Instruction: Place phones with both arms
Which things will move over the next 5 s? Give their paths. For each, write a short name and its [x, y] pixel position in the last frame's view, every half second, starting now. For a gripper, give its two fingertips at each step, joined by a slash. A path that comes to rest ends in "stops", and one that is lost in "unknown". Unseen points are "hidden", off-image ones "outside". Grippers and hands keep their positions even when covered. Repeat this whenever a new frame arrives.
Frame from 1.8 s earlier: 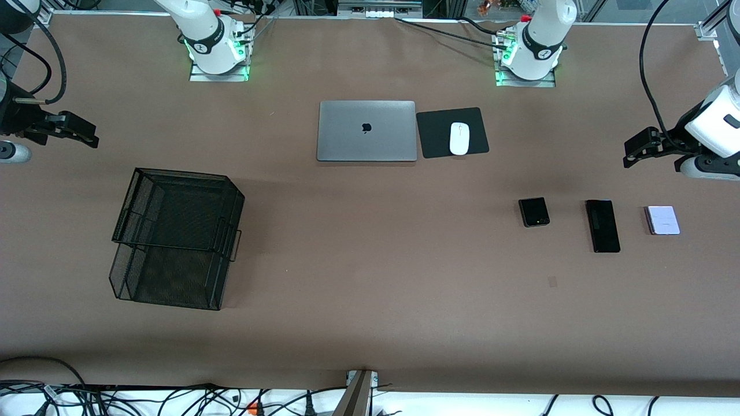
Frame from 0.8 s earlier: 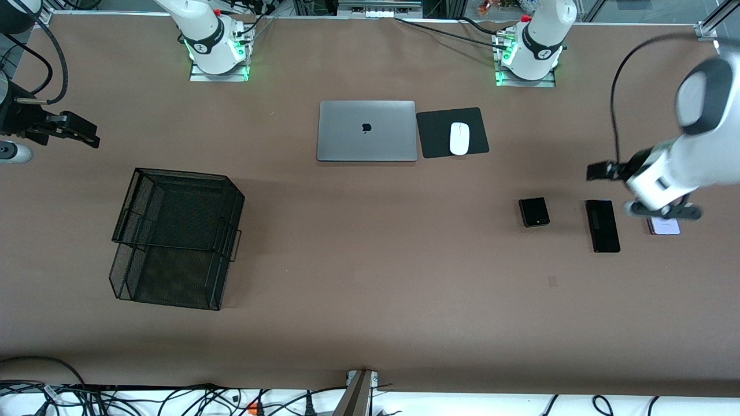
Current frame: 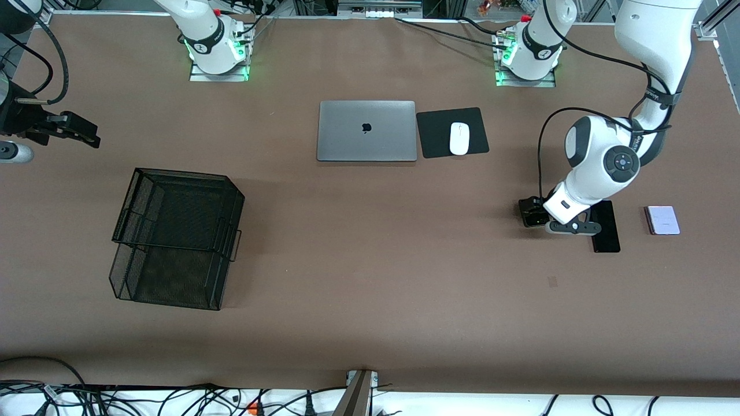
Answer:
small square black folded phone: [534, 211] [534, 211] [534, 211] [532, 211] [451, 199] [405, 204] [376, 207] [376, 207] [376, 207] [376, 207] [367, 206]
robot's left gripper: [526, 213]/[556, 215] [522, 212]/[551, 211] [519, 214]/[547, 212] [519, 213]/[543, 212] [440, 200]/[466, 202] [364, 205]/[388, 206] [385, 211]/[415, 207] [516, 210]/[550, 200] [587, 225]/[623, 225] [593, 232]/[623, 235] [590, 231]/[614, 233]
robot's right gripper: [49, 142]/[96, 144] [49, 142]/[96, 144] [51, 143]/[97, 145] [57, 145]/[103, 147] [58, 145]/[104, 147] [58, 145]/[104, 147] [90, 158]/[136, 157] [239, 157]/[280, 155] [348, 162]/[385, 159] [358, 202]/[389, 196] [363, 214]/[391, 205]

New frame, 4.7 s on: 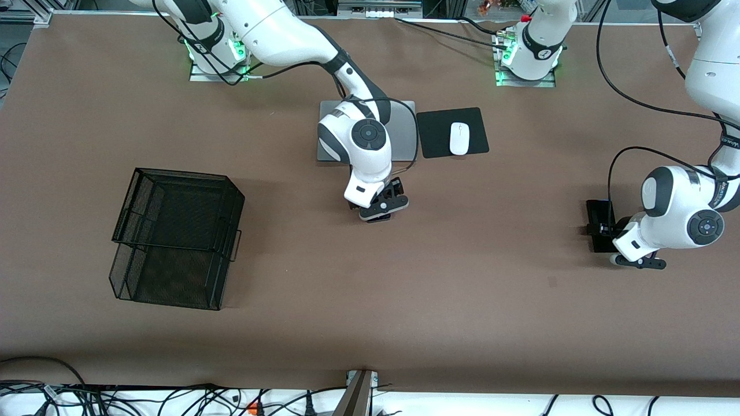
small square black folded phone: [376, 207] [359, 205] [342, 203] [316, 201] [245, 199] [174, 198] [152, 200] [153, 201] hidden [153, 201] [153, 201]
long black smartphone: [602, 225] [580, 218] [558, 210] [529, 204] [467, 206] [406, 207] [385, 208] stops
robot's left gripper: [589, 231]/[619, 234] [588, 227]/[611, 229] [577, 220]/[602, 224] [515, 207]/[538, 210] [426, 209]/[451, 212] [371, 210]/[395, 213] [403, 209]/[434, 209] [550, 213]/[586, 207] [644, 213]/[678, 209] [664, 223]/[695, 225] [650, 224]/[680, 226]
robot's right gripper: [361, 211]/[390, 202] [363, 216]/[391, 207] [359, 221]/[383, 214] [285, 206]/[316, 204] [148, 197]/[181, 198] [130, 196]/[158, 199] [125, 205]/[159, 209] [114, 204]/[153, 206] [250, 190]/[289, 190] [361, 175]/[395, 175] [370, 202]/[401, 200]

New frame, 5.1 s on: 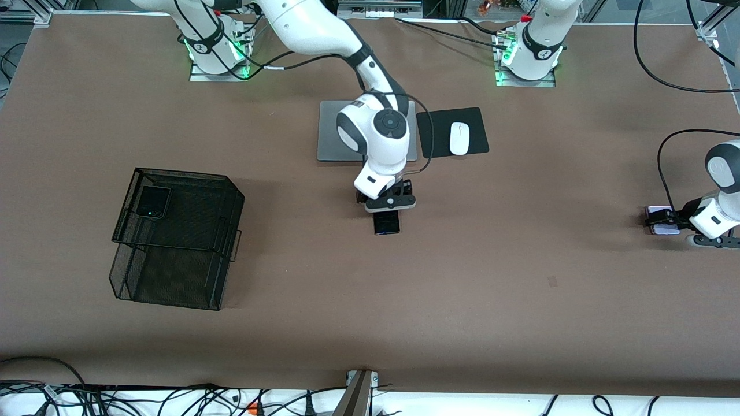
long black smartphone: [385, 208] [385, 208] [384, 207] [367, 202] [299, 195] [199, 190] [182, 199] [192, 209] stops
lavender folded phone: [663, 220] [663, 220] [662, 219] [658, 220] [634, 228] [532, 217] [464, 205] hidden hidden [390, 206] [390, 206]
robot's left gripper: [648, 224]/[678, 226] [648, 223]/[677, 225] [647, 221]/[675, 223] [646, 221]/[671, 225] [625, 228]/[651, 238] [518, 217]/[543, 229] [412, 200]/[438, 207] [377, 203]/[402, 209] [394, 205]/[425, 210] [502, 216]/[541, 217] [601, 192]/[648, 196]
robot's right gripper: [368, 207]/[398, 205] [369, 213]/[398, 209] [375, 211]/[398, 209] [359, 202]/[385, 201] [279, 190]/[309, 192] [172, 190]/[203, 192] [162, 203]/[191, 204] [174, 210]/[205, 213] [157, 199]/[194, 201] [189, 186]/[227, 191] [330, 173]/[363, 186]

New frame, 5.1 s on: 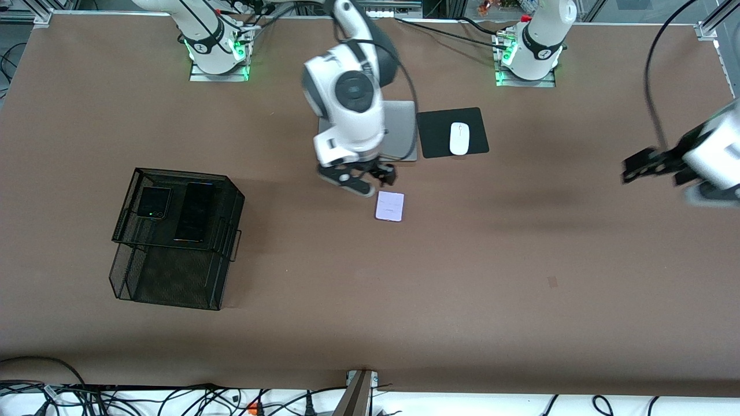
lavender folded phone: [390, 206] [390, 206] [390, 206] [389, 206] [380, 205] [322, 207] [193, 243] [157, 272] [173, 277] stops
robot's left gripper: [624, 179]/[672, 181] [628, 153]/[678, 158] stops
robot's right gripper: [350, 171]/[381, 185] [374, 181]/[402, 194] [373, 200]/[401, 208] [375, 204]/[402, 210] [374, 205]/[399, 210] [311, 196]/[343, 199] [155, 239]/[191, 236] [138, 280]/[169, 273] [157, 279]/[189, 272] [117, 261]/[152, 255] [96, 228]/[139, 220]

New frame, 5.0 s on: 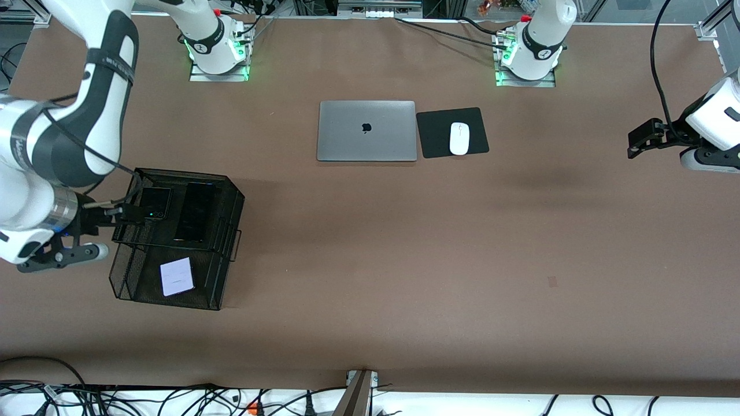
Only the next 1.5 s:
robot's right gripper: [98, 230]/[140, 222] [78, 193]/[122, 188] [54, 152]/[100, 151] [43, 142]/[89, 142]

